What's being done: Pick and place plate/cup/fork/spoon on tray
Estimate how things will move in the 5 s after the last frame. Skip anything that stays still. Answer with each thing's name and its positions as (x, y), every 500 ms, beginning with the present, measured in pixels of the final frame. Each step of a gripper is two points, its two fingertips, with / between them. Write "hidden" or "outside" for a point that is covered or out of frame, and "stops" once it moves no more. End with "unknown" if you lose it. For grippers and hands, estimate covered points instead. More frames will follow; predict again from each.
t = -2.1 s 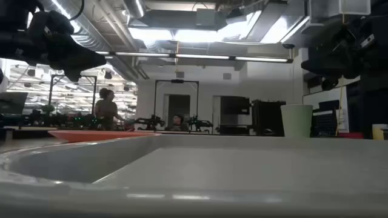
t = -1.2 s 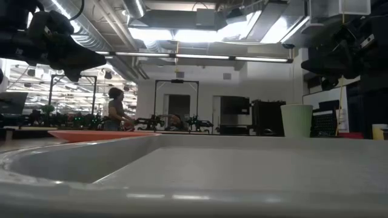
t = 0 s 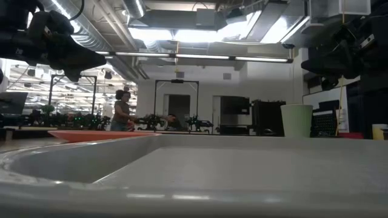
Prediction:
robot's left gripper: (105, 62)/(104, 60) (105, 62)/(104, 60) (105, 62)/(104, 60) (105, 62)/(104, 60) (105, 62)/(104, 60) (105, 62)/(104, 60) (107, 58)/(106, 56) (107, 34)/(106, 32) stops
robot's right gripper: (299, 64)/(299, 65) (299, 64)/(299, 65) (299, 64)/(299, 65) (298, 63)/(297, 63) (298, 63)/(298, 64) (298, 63)/(298, 64) (298, 62)/(298, 63) (310, 17)/(310, 17) (312, 9)/(311, 10) (310, 13)/(309, 14) (310, 11)/(307, 14)

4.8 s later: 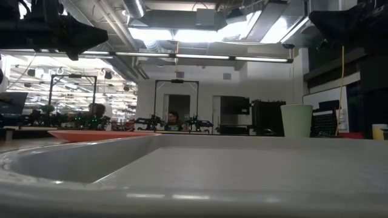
light green cup: (296, 121) (296, 121) (296, 121) (296, 121) (296, 121) (296, 121) (296, 121) (294, 121) (289, 122) stops
robot's left gripper: (107, 37)/(107, 34) (107, 37)/(107, 34) (107, 40)/(107, 36) (107, 40)/(107, 36) (107, 40)/(107, 36) (107, 41)/(107, 37) (107, 41)/(107, 37) (108, 45)/(107, 42) stops
robot's right gripper: (310, 13)/(308, 14) (304, 17)/(301, 22) outside (303, 23)/(301, 29) (304, 54)/(305, 56) (302, 73)/(303, 73) (302, 89)/(301, 89) (296, 102)/(295, 101) (295, 105)/(293, 103) (288, 102)/(286, 100) (289, 103)/(288, 101)

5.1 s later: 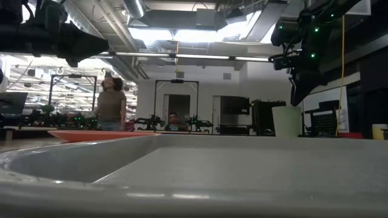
light green cup: (287, 122) (287, 122) (291, 120) (323, 76) (367, 97) (372, 101) (374, 111) (376, 118) (378, 116) stops
robot's right gripper: (288, 104)/(287, 102) (287, 110)/(285, 108) (286, 117)/(286, 117) (312, 67)/(312, 67) (360, 85)/(360, 85) (375, 90)/(375, 91) (383, 103)/(382, 103) outside outside (375, 52)/(371, 56) (262, 37)/(267, 36)

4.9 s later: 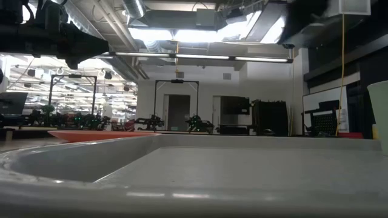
orange plate: (103, 136) (103, 136) (103, 136) (103, 136) (103, 136) (104, 136) (104, 136) (109, 132) (135, 112) (208, 87) (287, 75)
robot's left gripper: (108, 48)/(108, 44) (109, 63)/(110, 59) (111, 95)/(108, 95) (104, 120)/(99, 123) (100, 129)/(96, 133) (96, 130)/(91, 134) (89, 139)/(84, 145) (94, 138)/(94, 139) (122, 91)/(122, 91) (158, 55)/(158, 55) (219, 62)/(219, 62)
robot's right gripper: (276, 44)/(279, 44) (259, 53)/(263, 52) (271, 56)/(276, 53) (277, 59)/(281, 55) (279, 60)/(283, 57) (279, 60)/(283, 57) stops

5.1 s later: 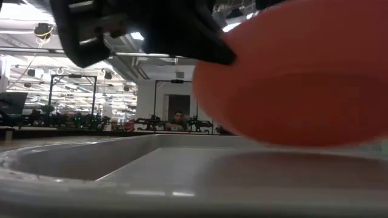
orange plate: (303, 74) (318, 82) (322, 128) (324, 156) (324, 156) (324, 156) (326, 156) (324, 156) (320, 156) (315, 156) (315, 156)
robot's left gripper: (233, 59)/(233, 59) (268, 56)/(266, 59) (272, 59)/(267, 64) (269, 60)/(265, 66) (289, 85)/(286, 88) (291, 106)/(288, 109) (269, 133)/(267, 135) (261, 142)/(259, 143) (253, 126)/(251, 126) (200, 79)/(198, 80) outside
robot's right gripper: (277, 62)/(280, 58) (276, 64)/(279, 61) (276, 64)/(279, 61) (275, 66)/(279, 63) (275, 66)/(279, 63) (276, 67)/(279, 64) (276, 67)/(279, 64) (276, 67)/(279, 64) (276, 67)/(279, 64) (281, 68)/(283, 65) (283, 69)/(286, 66)

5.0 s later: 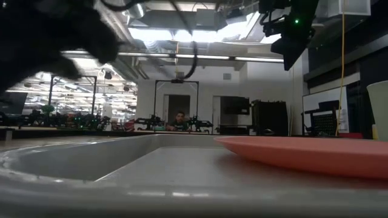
robot's left gripper: outside outside outside outside outside (43, 152)/(43, 152) (62, 154)/(62, 154) (85, 144)/(85, 144) (122, 139)/(122, 139) (167, 131)/(167, 131) (134, 105)/(134, 105)
robot's right gripper: (283, 69)/(286, 66) (282, 69)/(285, 66) (282, 69)/(285, 66) (282, 69)/(285, 66) (282, 69)/(285, 66) (283, 69)/(286, 66) (283, 69)/(287, 66) (283, 69)/(287, 66) (283, 69)/(287, 67) (283, 69)/(287, 67) (255, 63)/(260, 63)

